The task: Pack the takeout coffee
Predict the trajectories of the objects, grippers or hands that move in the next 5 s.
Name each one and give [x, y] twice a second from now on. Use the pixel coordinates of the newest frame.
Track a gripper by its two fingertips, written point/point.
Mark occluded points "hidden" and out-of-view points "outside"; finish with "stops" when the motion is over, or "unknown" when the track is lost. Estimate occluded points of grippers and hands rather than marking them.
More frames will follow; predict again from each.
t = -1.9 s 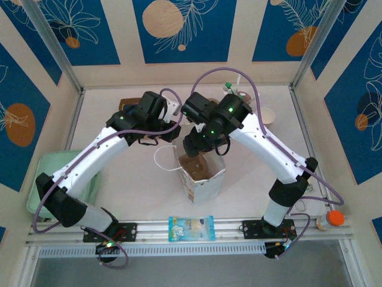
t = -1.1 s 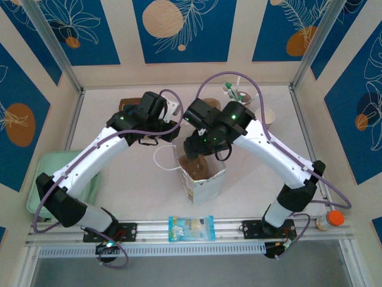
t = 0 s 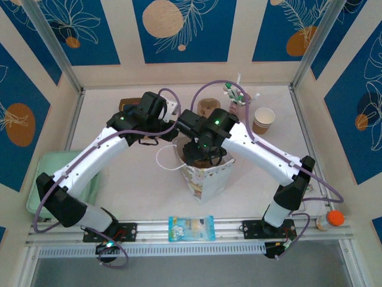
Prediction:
robot's right gripper: [194, 159]/[214, 152] [183, 163]/[203, 155] [186, 149]/[207, 141] [186, 160]/[206, 152] [187, 158]/[207, 151] [189, 160]/[209, 153] [185, 166]/[205, 158] [193, 165]/[213, 159] [196, 167]/[216, 162] [195, 172]/[214, 166] [193, 173]/[212, 166]

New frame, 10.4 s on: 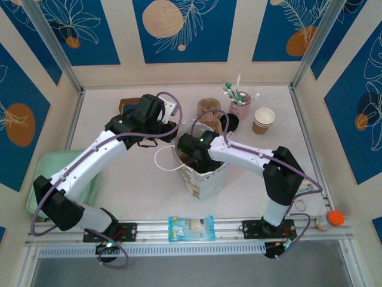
robot's right gripper: [198, 181]/[216, 175] [198, 181]/[215, 176] [198, 182]/[215, 176] [197, 182]/[214, 177] [197, 182]/[214, 177] [197, 182]/[214, 177] [197, 182]/[214, 177] [196, 181]/[213, 176] [195, 180]/[213, 175] [195, 176]/[213, 171] [192, 171]/[211, 166]

